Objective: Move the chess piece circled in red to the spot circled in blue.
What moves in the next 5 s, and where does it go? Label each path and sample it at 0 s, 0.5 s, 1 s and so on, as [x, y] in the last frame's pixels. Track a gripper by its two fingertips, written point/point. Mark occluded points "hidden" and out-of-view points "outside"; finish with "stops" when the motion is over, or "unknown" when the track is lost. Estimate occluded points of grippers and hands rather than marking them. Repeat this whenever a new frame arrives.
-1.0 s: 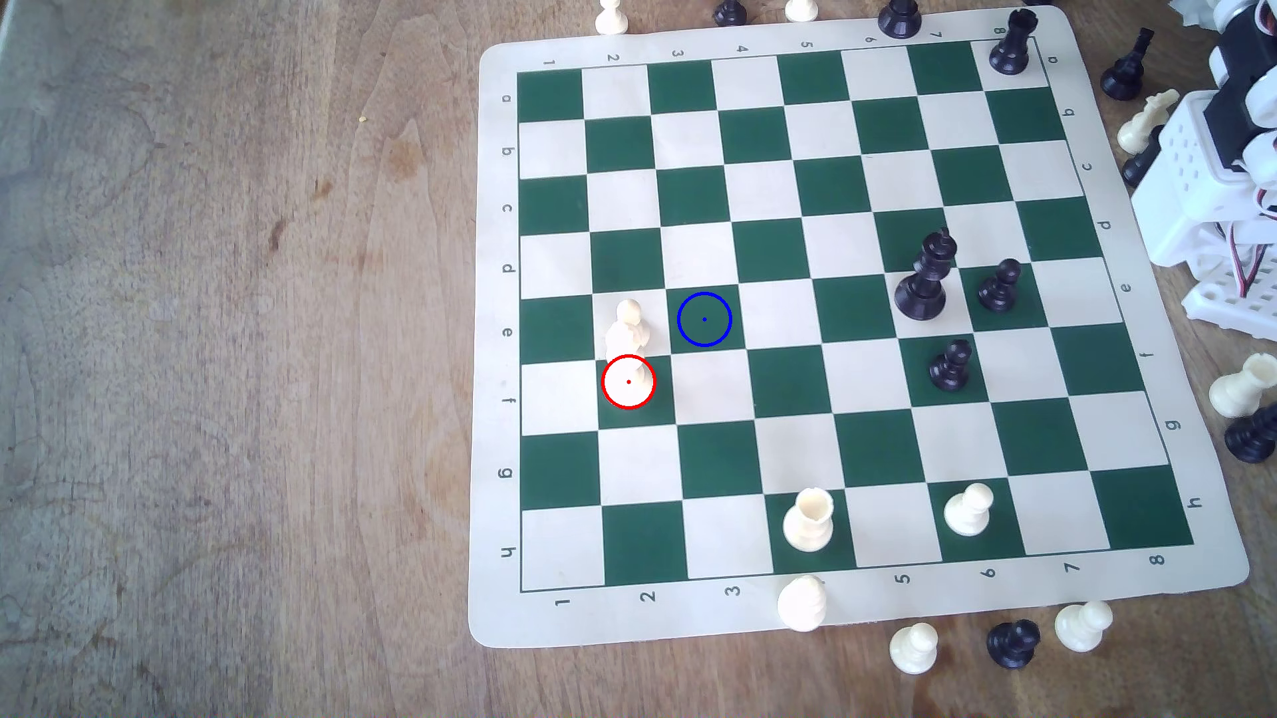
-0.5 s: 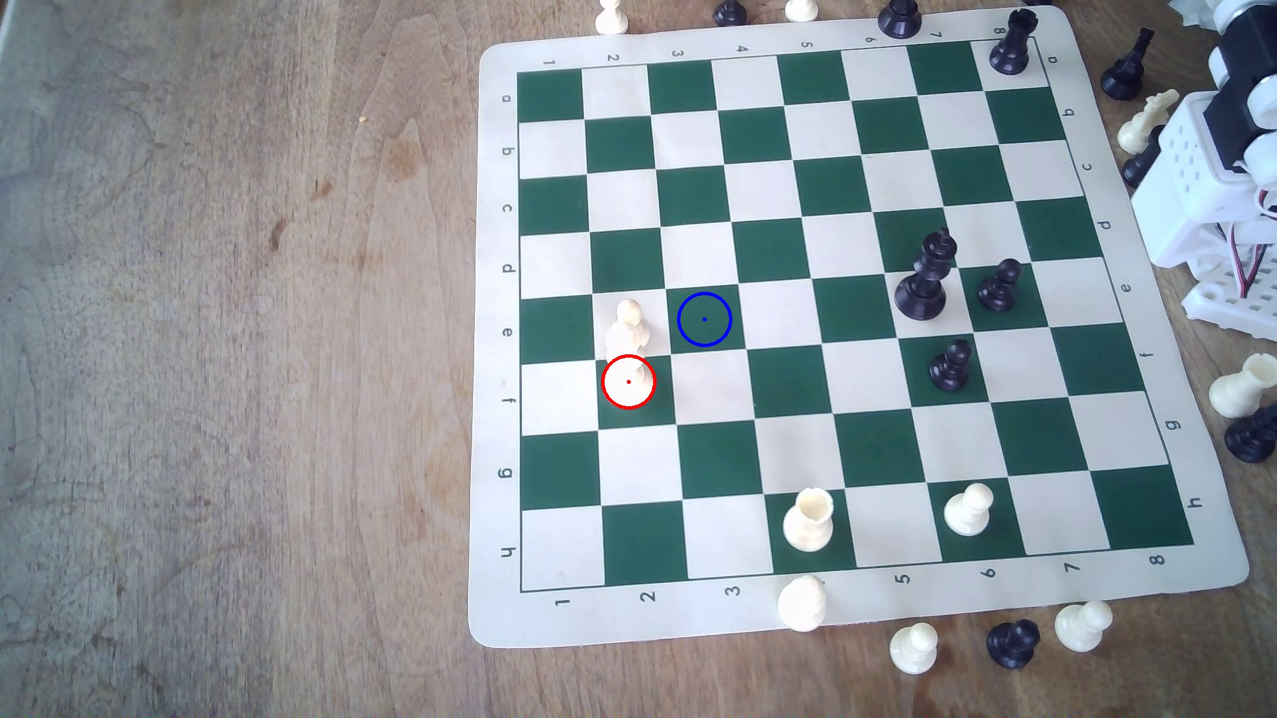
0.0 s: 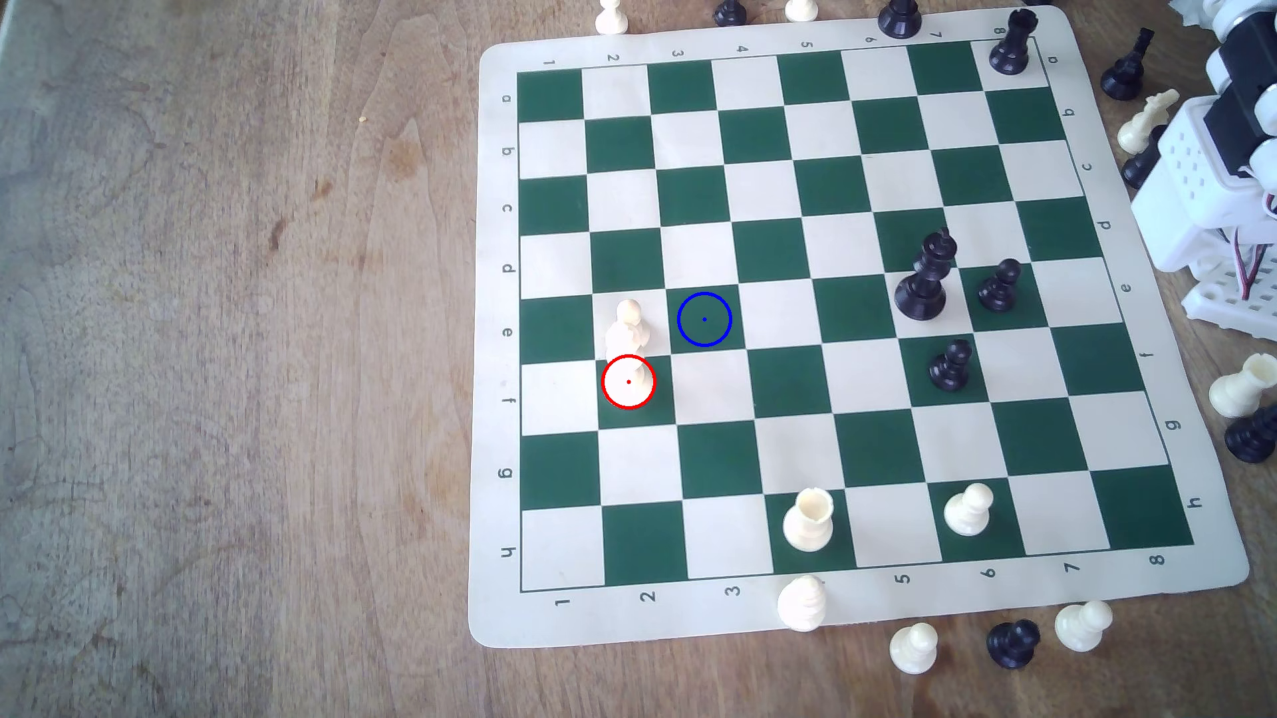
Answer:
tall white chess piece: [626, 365] [626, 365] [626, 365] [626, 365] [626, 365] [626, 365] [626, 365] [626, 365] [636, 302] [645, 240] [675, 214]
gripper: outside outside [794, 192]/[802, 207] [663, 259]/[668, 284] [664, 364]/[672, 392] [645, 347]/[650, 375] [611, 333]/[615, 361] [603, 343]/[607, 367] [604, 346]/[606, 358] [590, 306]/[591, 318] [658, 188]/[659, 199]

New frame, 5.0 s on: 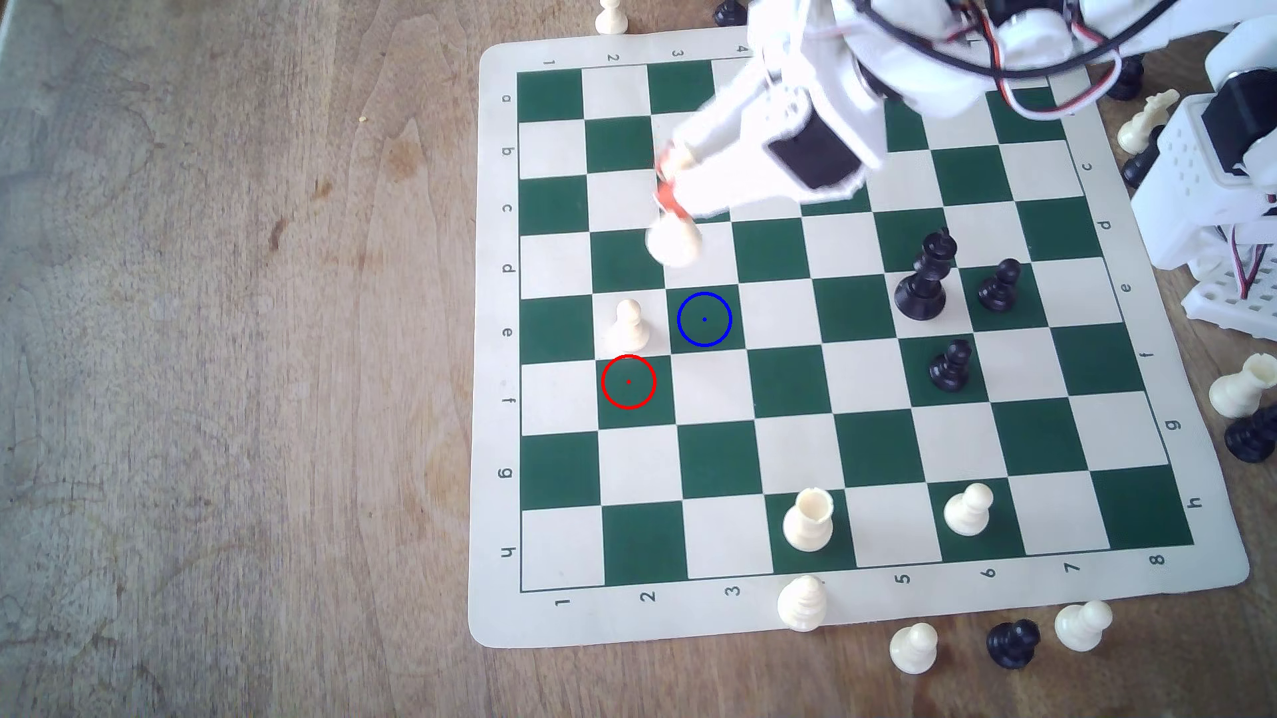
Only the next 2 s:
tall white chess piece: [674, 211] [682, 250] [690, 289] [702, 293] [706, 299]
gripper: [654, 180]/[654, 191] [658, 261]/[658, 272] [664, 270]/[664, 281] [678, 268]/[679, 279] [694, 274]/[698, 316]

